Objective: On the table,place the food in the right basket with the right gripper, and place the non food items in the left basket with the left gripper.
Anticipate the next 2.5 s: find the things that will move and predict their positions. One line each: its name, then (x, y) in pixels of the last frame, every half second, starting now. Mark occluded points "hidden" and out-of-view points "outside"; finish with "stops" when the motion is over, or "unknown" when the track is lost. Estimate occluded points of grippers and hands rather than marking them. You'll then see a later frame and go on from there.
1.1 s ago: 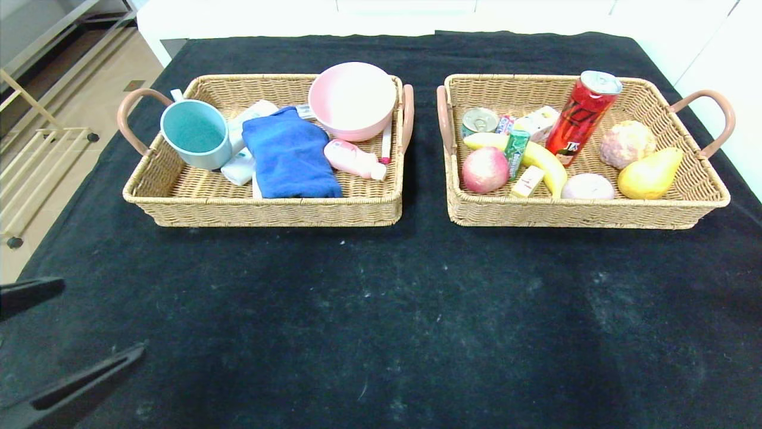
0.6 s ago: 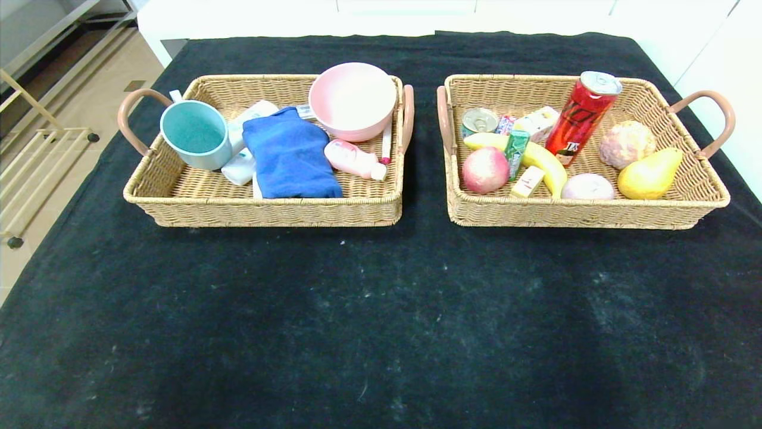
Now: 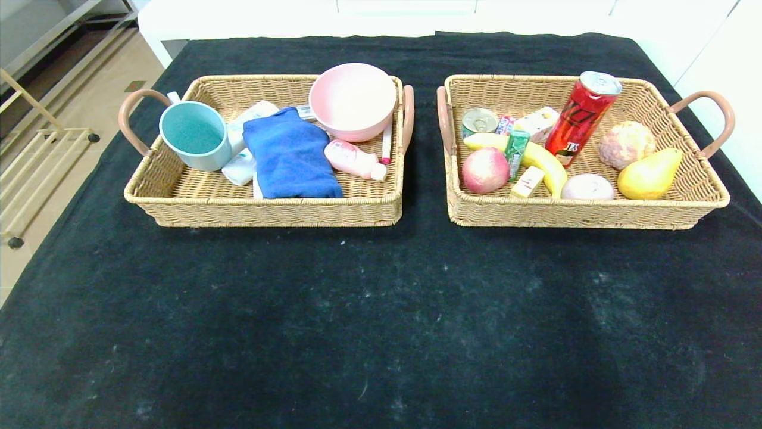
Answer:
teal mug: (195, 135) (194, 136) (189, 141) (175, 169) stops

